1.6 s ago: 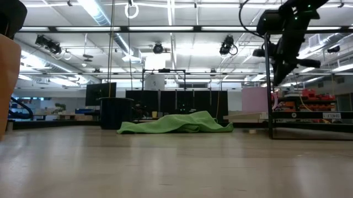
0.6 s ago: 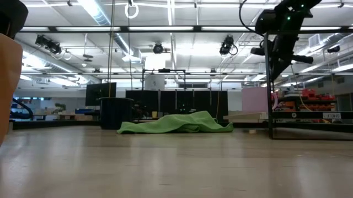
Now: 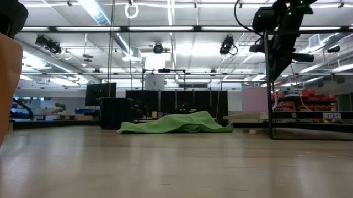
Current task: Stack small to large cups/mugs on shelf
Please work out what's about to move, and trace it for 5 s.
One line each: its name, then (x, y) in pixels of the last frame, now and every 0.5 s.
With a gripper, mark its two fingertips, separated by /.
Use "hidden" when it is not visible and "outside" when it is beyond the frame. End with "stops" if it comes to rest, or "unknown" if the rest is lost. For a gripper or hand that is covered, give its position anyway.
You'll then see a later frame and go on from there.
black metal frame shelf: (302, 100) (302, 100) (302, 100) (302, 100) (302, 100) (299, 100) (296, 100) (293, 100) (290, 100) stops
robot's right gripper: (273, 80)/(273, 80) (290, 71)/(290, 71) (313, 72)/(313, 72) (352, 60)/(352, 60) outside outside outside outside outside outside (281, 3)/(281, 3)

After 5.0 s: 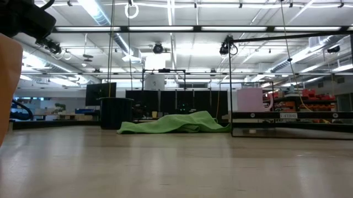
robot's left gripper: outside outside (6, 75)/(8, 74) (7, 75)/(8, 74) (8, 75)/(9, 74) (34, 73)/(35, 72) (76, 63)/(77, 61) (92, 63)/(93, 61) (96, 59)/(97, 57) stops
robot's right gripper: (281, 3)/(281, 3) (276, 41)/(276, 41) (270, 79)/(270, 79) (278, 81)/(278, 81) (263, 73)/(263, 73) (237, 59)/(237, 59) (240, 67)/(244, 68) (268, 71)/(269, 71) (273, 76)/(273, 76) (276, 83)/(276, 83) (269, 85)/(269, 85)

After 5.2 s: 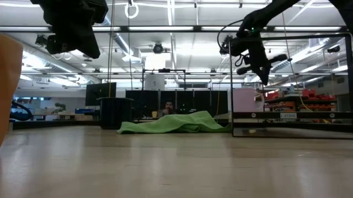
black metal frame shelf: (283, 100) (281, 100) (279, 100) (278, 100) (276, 100) (274, 100) (272, 100) (272, 100) (272, 100) (272, 100) (270, 100)
pink mug: (245, 100) (242, 100) (239, 100) (236, 100) (233, 100) (229, 100) stops
robot's right gripper: (266, 85)/(266, 85) (259, 85)/(259, 85) (260, 85)/(260, 85) (257, 85)/(257, 85) (253, 85)/(253, 85) (246, 85)/(246, 85) (260, 73)/(260, 73) (269, 50)/(269, 50) (314, 62)/(314, 62) (347, 67)/(347, 67) (339, 67)/(339, 67)

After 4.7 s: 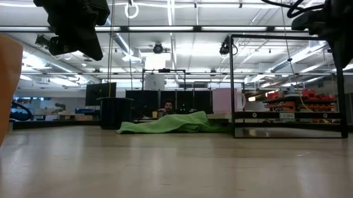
black metal frame shelf: (272, 100) (268, 100) (263, 100) (258, 100) stops
robot's right gripper: (344, 68)/(344, 68) (337, 66)/(337, 66) (327, 68)/(327, 68) (319, 67)/(319, 67) (318, 67)/(318, 67) (313, 55)/(313, 55) (271, 43)/(272, 43) (248, 49)/(248, 49) (246, 71)/(246, 71) (250, 84)/(250, 84) (244, 89)/(244, 89)

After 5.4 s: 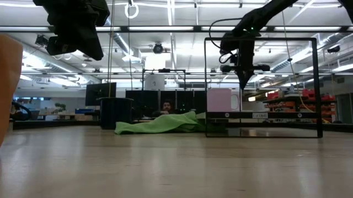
robot's left gripper: (100, 60)/(101, 58) (102, 62)/(103, 59) (107, 64)/(108, 62) (106, 64)/(108, 62) (106, 64)/(108, 62) (95, 67)/(97, 66) (17, 78)/(18, 77) outside outside outside outside
robot's right gripper: (242, 89)/(242, 89) (251, 66)/(251, 66) (291, 49)/(291, 49) (321, 59)/(321, 59) (316, 60)/(316, 60) (325, 58)/(325, 58) (315, 50)/(315, 50) (306, 50)/(307, 50) stops

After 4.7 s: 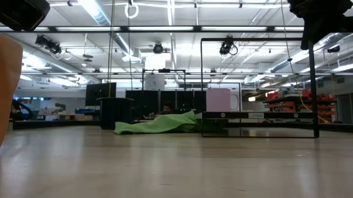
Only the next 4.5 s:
orange mug: (3, 87) (3, 87) (9, 76) (23, 49) (37, 22) (73, 14) (114, 12) (156, 9) (181, 27) (201, 51)
robot's left gripper: outside outside outside outside (1, 23)/(3, 21) outside outside (142, 10)/(143, 9) (182, 31)/(183, 30) (193, 53)/(193, 52)

